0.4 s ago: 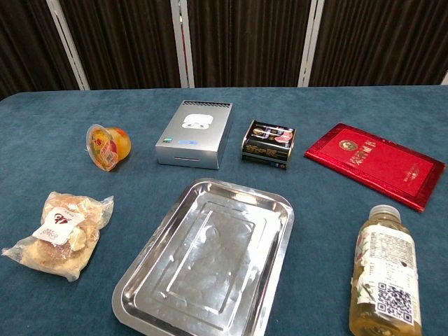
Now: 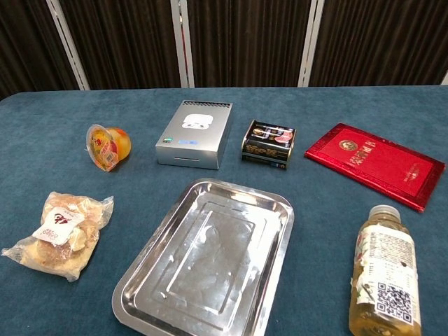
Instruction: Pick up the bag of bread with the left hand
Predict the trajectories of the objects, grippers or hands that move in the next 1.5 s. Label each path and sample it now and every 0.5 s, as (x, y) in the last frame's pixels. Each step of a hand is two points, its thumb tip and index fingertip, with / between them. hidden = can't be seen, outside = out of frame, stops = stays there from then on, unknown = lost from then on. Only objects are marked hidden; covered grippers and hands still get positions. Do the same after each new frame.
clear bag of bread: (62, 235) (62, 235) (57, 235) (101, 155)
left robot hand: outside (1, 265)/(50, 178) (58, 246)/(66, 200) (99, 165)/(103, 110)

